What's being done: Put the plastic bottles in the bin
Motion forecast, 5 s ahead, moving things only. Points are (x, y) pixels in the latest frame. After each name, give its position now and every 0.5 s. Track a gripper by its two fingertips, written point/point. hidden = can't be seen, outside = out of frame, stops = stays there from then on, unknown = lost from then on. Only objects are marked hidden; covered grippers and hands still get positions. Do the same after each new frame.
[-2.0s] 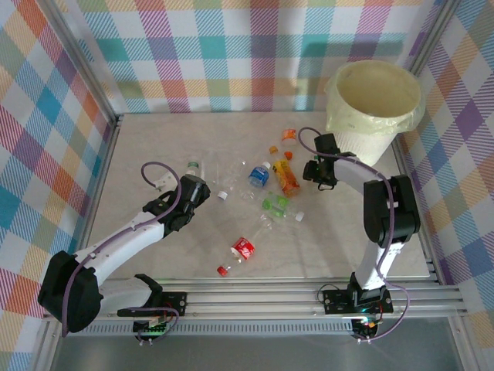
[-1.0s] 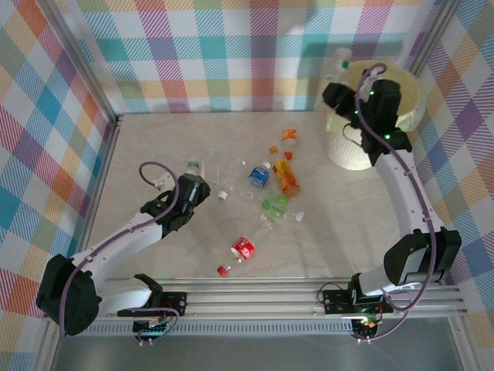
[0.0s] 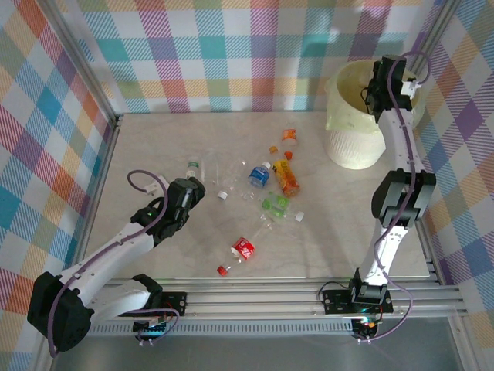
clear bottle with dark green label: (191, 179) (191, 179) (191, 179) (191, 179) (190, 180) (189, 172) (211, 154) (267, 145) (276, 142) (281, 137) (309, 115)
robot's left gripper: (172, 204)/(192, 185) (172, 206)/(193, 187) (169, 186)/(193, 173) (176, 186)/(199, 181) (183, 190)/(200, 188) (181, 193)/(194, 191) (205, 165)/(218, 165) (264, 157)/(271, 161) (275, 158)/(278, 163) (278, 155)/(280, 161) (254, 149)/(269, 155)
robot's right gripper: (382, 68)/(377, 90) (383, 57)/(379, 87) (354, 75)/(371, 93) (315, 119)/(330, 125) (315, 121)/(330, 126) (313, 122)/(327, 128) (294, 128)/(307, 131) (281, 140)/(289, 135) (274, 151)/(275, 138) (272, 144)/(273, 139) (301, 110)/(310, 110)

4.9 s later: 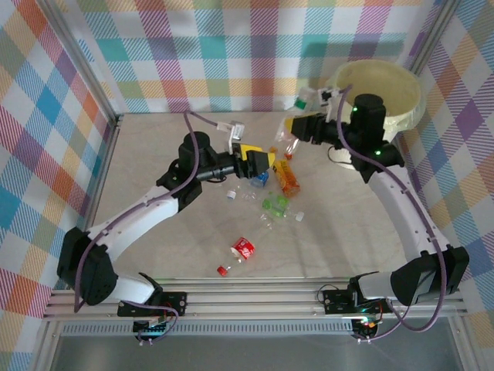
clear bottle with dark green label: (294, 124) (369, 80) (380, 83) (377, 91) hidden hidden hidden hidden hidden hidden hidden
square clear bottle with white label: (218, 165) (218, 165) (218, 165) (218, 165) (218, 165) (218, 165) (218, 165) (217, 164) (217, 164) (216, 161) (226, 142)
robot's left gripper: (262, 151)/(274, 157) (224, 159)/(247, 161) (202, 173)/(228, 170) (197, 177)/(224, 173) (192, 181)/(219, 174) (191, 183)/(217, 173) (200, 170)/(226, 162) (202, 171)/(223, 167) (209, 173)/(222, 171) (206, 168)/(219, 165) (220, 154)/(232, 151)
robot's right gripper: (288, 122)/(295, 120) (359, 76)/(369, 82) (379, 75)/(389, 86) (376, 80)/(393, 97) (379, 82)/(402, 100) (337, 104)/(362, 111) (308, 149)/(328, 153) (309, 161)/(329, 165) (311, 164)/(331, 169) (309, 160)/(327, 163) (299, 140)/(312, 140)

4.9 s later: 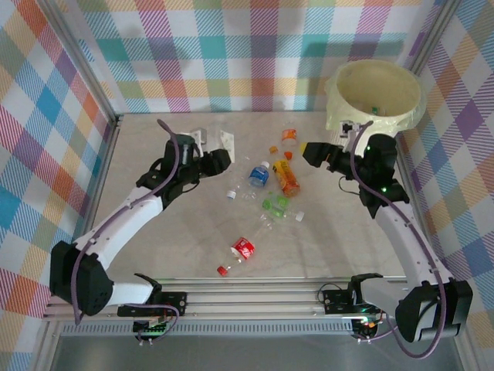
square clear bottle with white label: (221, 147) (249, 124) (268, 119) (280, 115) (300, 109) (374, 68) (370, 82) hidden hidden hidden hidden
robot's left gripper: (214, 159)/(227, 156) (245, 142)/(251, 140) (270, 142)/(273, 139) (272, 139)/(274, 136) (250, 143)/(264, 140) (214, 160)/(237, 156) (197, 181)/(224, 176) (198, 190)/(226, 187) (213, 216)/(240, 222) (235, 241)/(254, 256) (244, 240)/(255, 249)
robot's right gripper: (301, 146)/(315, 147) (291, 130)/(298, 130) (274, 124)/(277, 127) (277, 119)/(278, 120) (303, 108)/(308, 111) (374, 65)/(383, 71) (366, 82)/(377, 89) (354, 77)/(372, 87) (357, 75)/(379, 84) (357, 79)/(378, 88) (356, 81)/(378, 90)

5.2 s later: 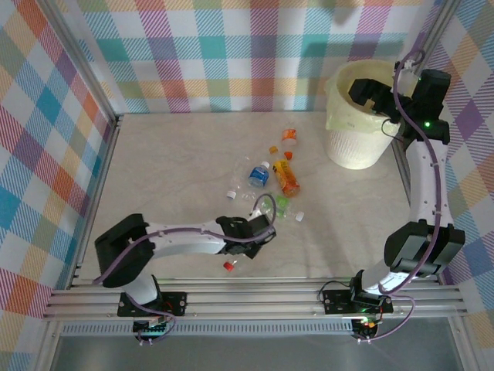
cola bottle with red label: (250, 238) (251, 188) (270, 143) (284, 131) (289, 132) (296, 126) (321, 99) (355, 69) (374, 71) (367, 87) (369, 93)
robot's left gripper: (243, 234)/(255, 242) (248, 186)/(261, 190) (272, 147)/(281, 149) (292, 137)/(297, 138) (297, 135)/(301, 137) (292, 140)/(303, 143) (246, 135)/(266, 143) (196, 154)/(224, 157) (188, 163)/(218, 164) stops
robot's right gripper: (352, 85)/(372, 93) (337, 91)/(354, 93) (309, 107)/(322, 108) (287, 117)/(294, 115) (280, 115)/(284, 114) (283, 113)/(288, 113) (315, 80)/(326, 79) (368, 40)/(382, 42) (370, 59)/(385, 61) (353, 77)/(379, 78) (353, 86)/(383, 88)

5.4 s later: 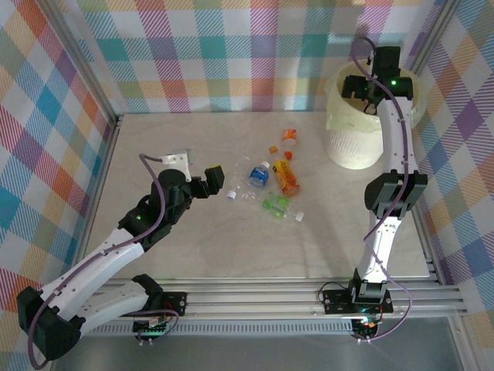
cola bottle with red label: (370, 97) (373, 100) (376, 102) hidden (373, 107) stops
orange juice bottle: (284, 173) (284, 173) (284, 173) (284, 173) (284, 173) (284, 173) (301, 156) (345, 115) (388, 73) (392, 82) (358, 91)
robot's left gripper: (187, 168)/(216, 166) (186, 170)/(215, 167) (188, 171)/(217, 169) (185, 175)/(214, 169) (185, 181)/(211, 170) (182, 183)/(208, 171) (189, 181)/(215, 170) (202, 173)/(227, 165) (201, 173)/(226, 165) (198, 176)/(223, 167) (198, 176)/(222, 167)
robot's right gripper: (352, 89)/(381, 93) (349, 95)/(374, 102) (351, 80)/(376, 89) (325, 98)/(350, 102) (279, 145)/(302, 140) (276, 179)/(293, 174) (282, 171)/(293, 168) (304, 124)/(315, 123) (373, 81)/(383, 85) (379, 81)/(396, 92) (377, 80)/(403, 93)

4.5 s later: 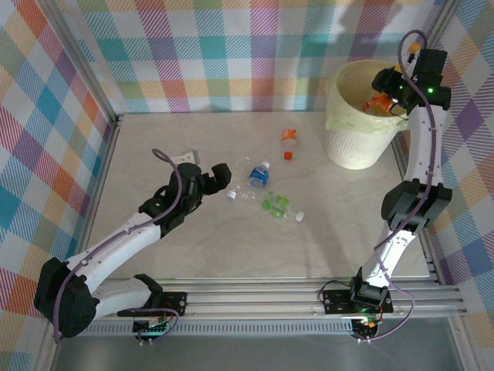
orange juice bottle: (392, 82) (358, 91) stops
clear bottle with lime green label: (281, 207) (281, 207) (281, 207) (281, 207) (281, 207) (281, 207) (286, 200) (297, 167) (333, 135) (375, 103) (400, 83)
robot's left gripper: (198, 176)/(223, 167) (198, 176)/(222, 167) (197, 180)/(222, 170) (194, 182)/(218, 170) (192, 183)/(216, 170) (191, 184)/(215, 170) (192, 185)/(216, 172) stops
robot's right gripper: (379, 81)/(396, 91) (377, 80)/(403, 93) (342, 91)/(366, 100) (286, 150)/(307, 139) (270, 203)/(283, 184) (271, 215)/(279, 197) (275, 211)/(280, 200) (284, 176)/(293, 166) (303, 126)/(315, 121) (364, 67)/(380, 68) (398, 89)/(413, 94)

